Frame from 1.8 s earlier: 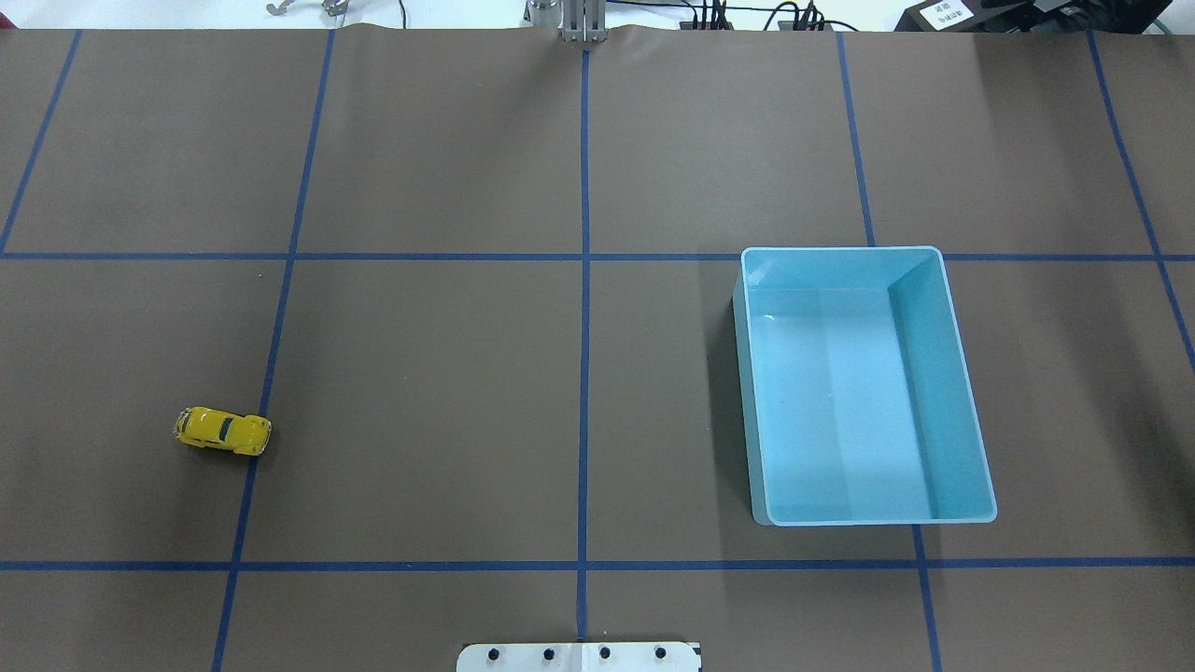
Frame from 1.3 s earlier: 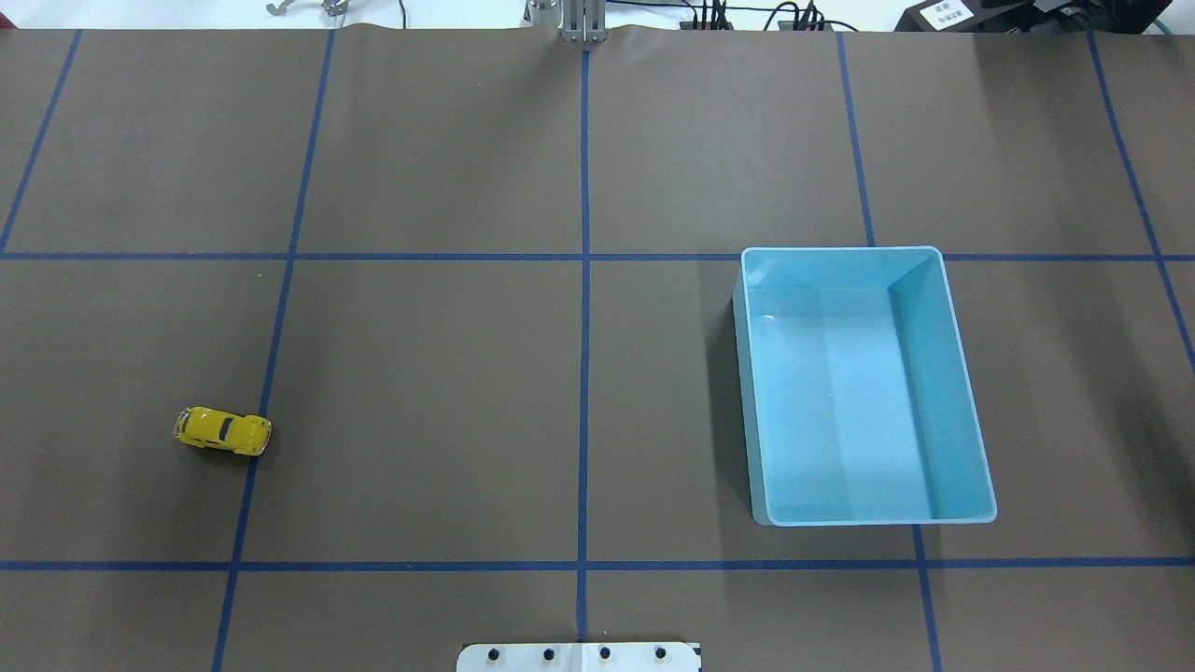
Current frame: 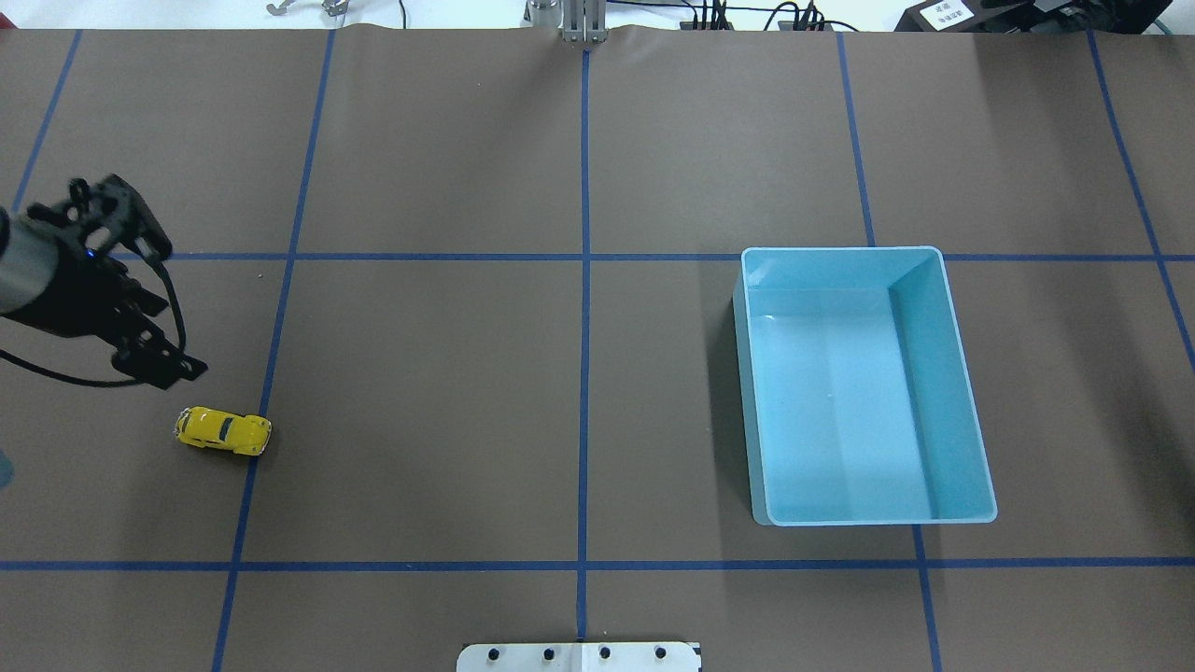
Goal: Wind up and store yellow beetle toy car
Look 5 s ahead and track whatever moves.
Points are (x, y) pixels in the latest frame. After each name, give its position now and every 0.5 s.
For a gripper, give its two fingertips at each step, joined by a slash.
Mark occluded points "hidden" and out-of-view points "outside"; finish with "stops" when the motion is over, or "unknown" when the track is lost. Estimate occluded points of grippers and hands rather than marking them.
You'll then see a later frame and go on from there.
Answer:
yellow beetle toy car: (222, 431) (222, 431) (222, 431) (222, 431) (222, 431) (222, 431) (222, 431) (222, 431) (222, 431) (222, 431) (206, 391)
robot's left gripper: (193, 339)/(221, 402) (214, 365)/(209, 441) (220, 391)/(199, 466) (235, 400)/(210, 474) (233, 395)/(209, 466) (252, 393)/(228, 459) (257, 394)/(233, 454) (258, 395)/(235, 455) (257, 398)/(237, 455) (254, 412)/(242, 448) (231, 376)/(219, 414)

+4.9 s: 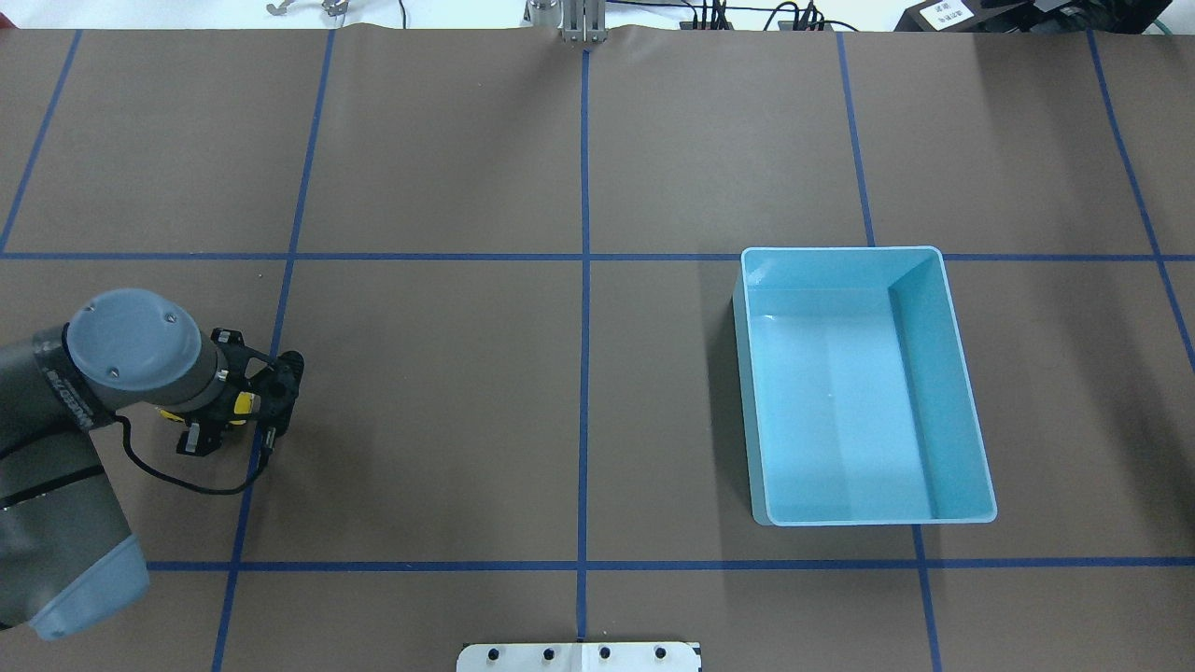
yellow beetle toy car: (207, 403) (203, 337) (211, 283) (234, 271) (252, 281) (275, 293) (287, 301) (289, 303) (288, 304) (285, 306) (274, 313)
robot's left gripper: (237, 385)/(226, 422) (218, 326)/(209, 362) (248, 263)/(237, 296) (266, 255)/(259, 289) (281, 268)/(275, 301) (301, 275)/(294, 308) (316, 285)/(307, 318) (318, 285)/(310, 318) (314, 286)/(306, 319) (311, 288)/(303, 321) (301, 295)/(293, 328)

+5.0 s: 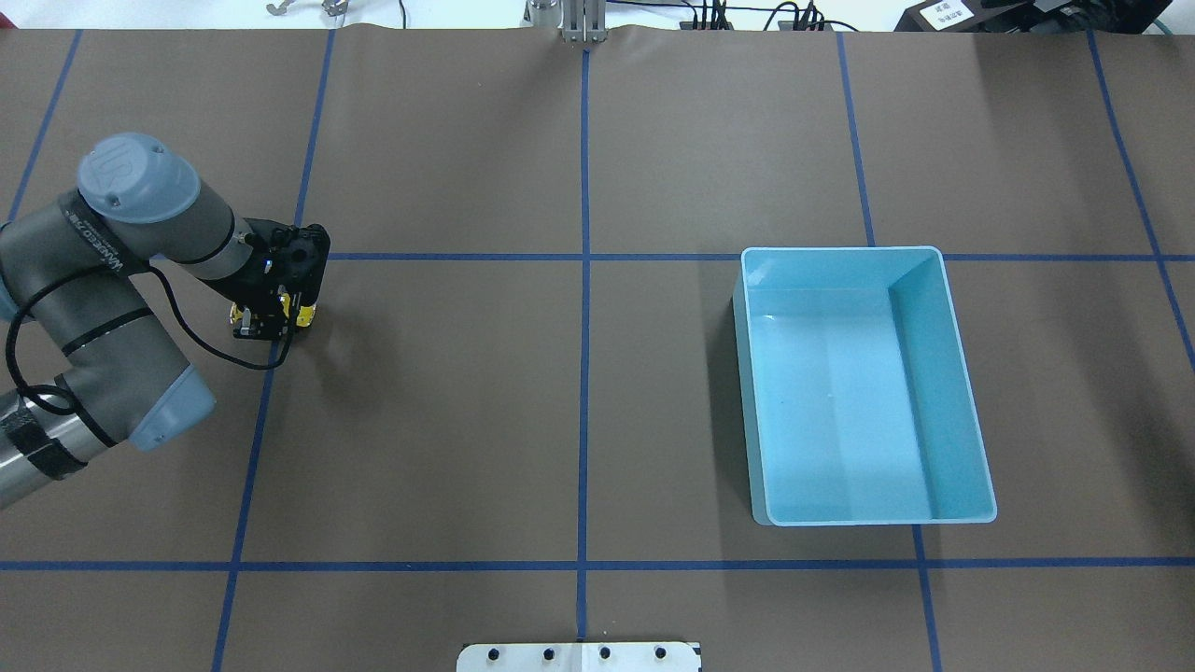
yellow beetle toy car: (273, 314) (262, 317) (252, 321) (242, 324) (229, 326) (212, 328) (195, 330) (179, 334) (169, 339) (205, 344) (240, 349)
robot's left gripper: (301, 295)/(292, 328) (292, 300)/(283, 333) (282, 303)/(272, 336) (272, 307)/(261, 340) (261, 308)/(251, 341) (245, 309)/(234, 342) (227, 312)/(215, 345) (209, 318)/(197, 351) (194, 324)/(180, 357) (186, 326)/(173, 359) (186, 309)/(161, 368)

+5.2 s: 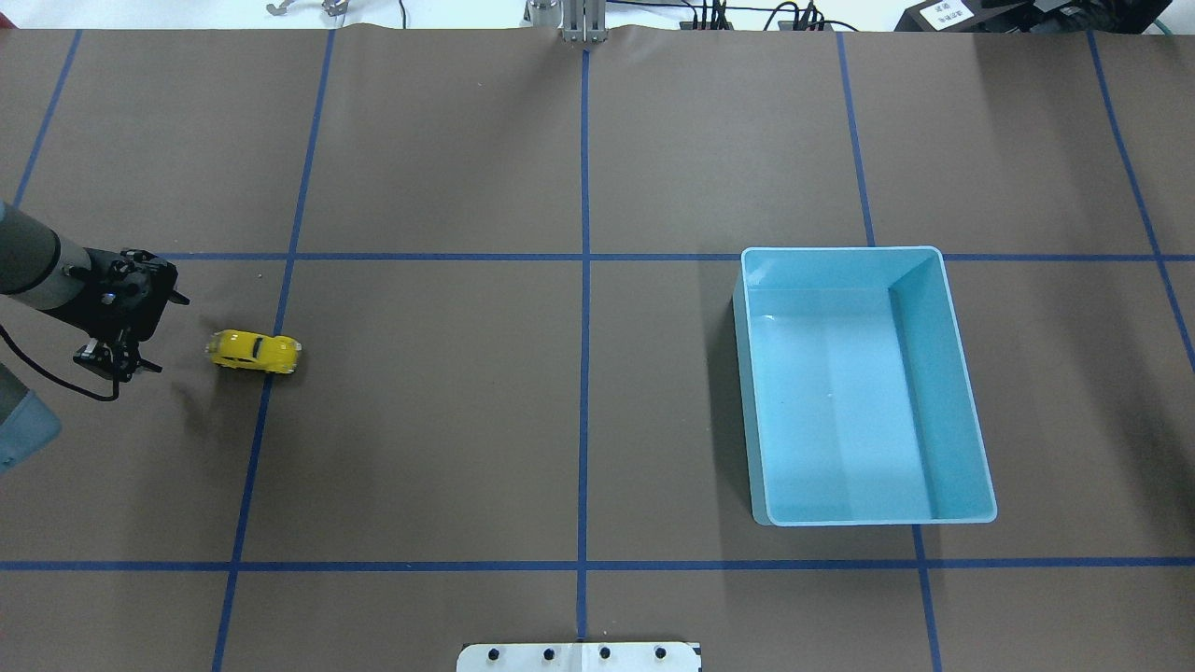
yellow beetle toy car: (254, 351) (464, 385) (667, 418) stops
robot's left gripper: (184, 305)/(157, 366) (180, 303)/(154, 364) (179, 302)/(153, 364) (132, 267)/(113, 330) outside outside outside outside outside outside outside
robot's right gripper: outside outside outside outside (1160, 264)/outside (982, 213)/(1056, 192) (810, 274)/(863, 211) (743, 337)/(754, 255) (689, 403)/(691, 325) (667, 436)/(663, 361) (660, 452)/(654, 379)

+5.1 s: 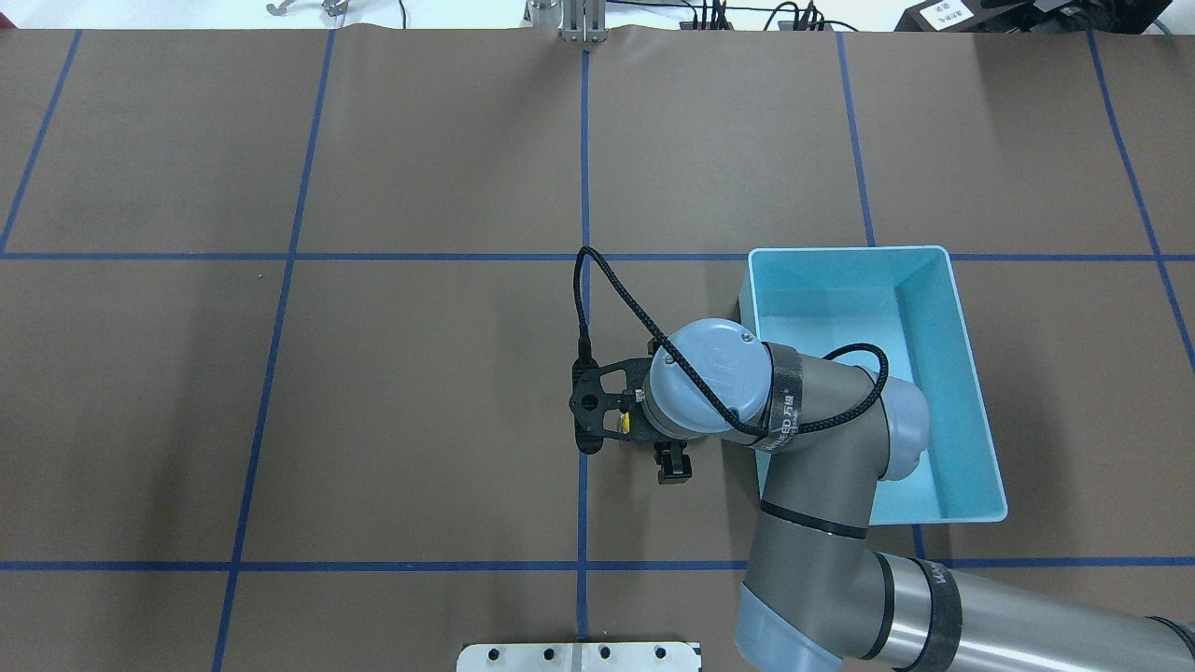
yellow beetle toy car: (667, 418) (667, 418) (667, 418) (667, 418) (666, 418) (663, 418) (642, 408) (634, 375) (722, 330) (810, 349) (848, 365)
robot's right gripper: (661, 452)/(655, 379) (668, 449)/(662, 377) (667, 442)/(662, 372) (665, 442)/(660, 372) (667, 450)/(662, 380) (665, 443)/(661, 396) (641, 433)/(639, 398) (621, 391)/(620, 353) (723, 349)/(720, 308) (808, 371)/(804, 330) (855, 387)/(852, 347)

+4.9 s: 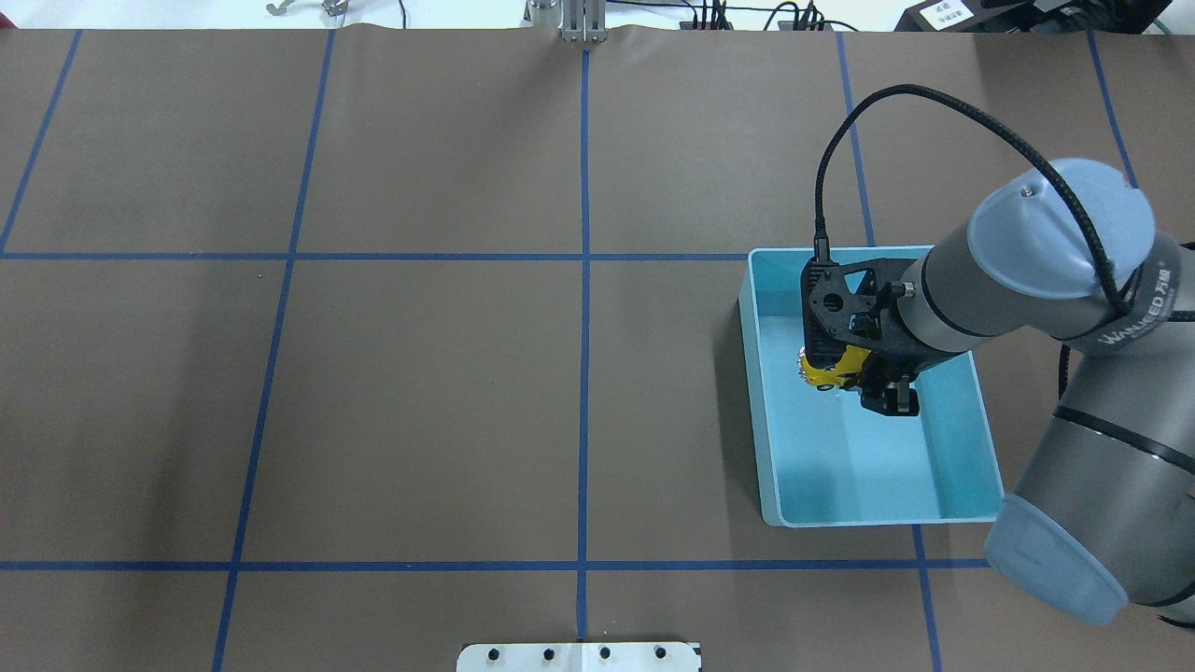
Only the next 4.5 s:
yellow beetle toy car: (848, 364) (849, 371) (848, 378) (846, 385) stops
robot's right gripper: (849, 384)/(846, 344) (855, 390)/(852, 353) (846, 400)/(843, 365) (843, 417)/(837, 362) (846, 416)/(841, 341) (940, 308)/(970, 240) (1123, 232)/(1190, 199) outside outside outside

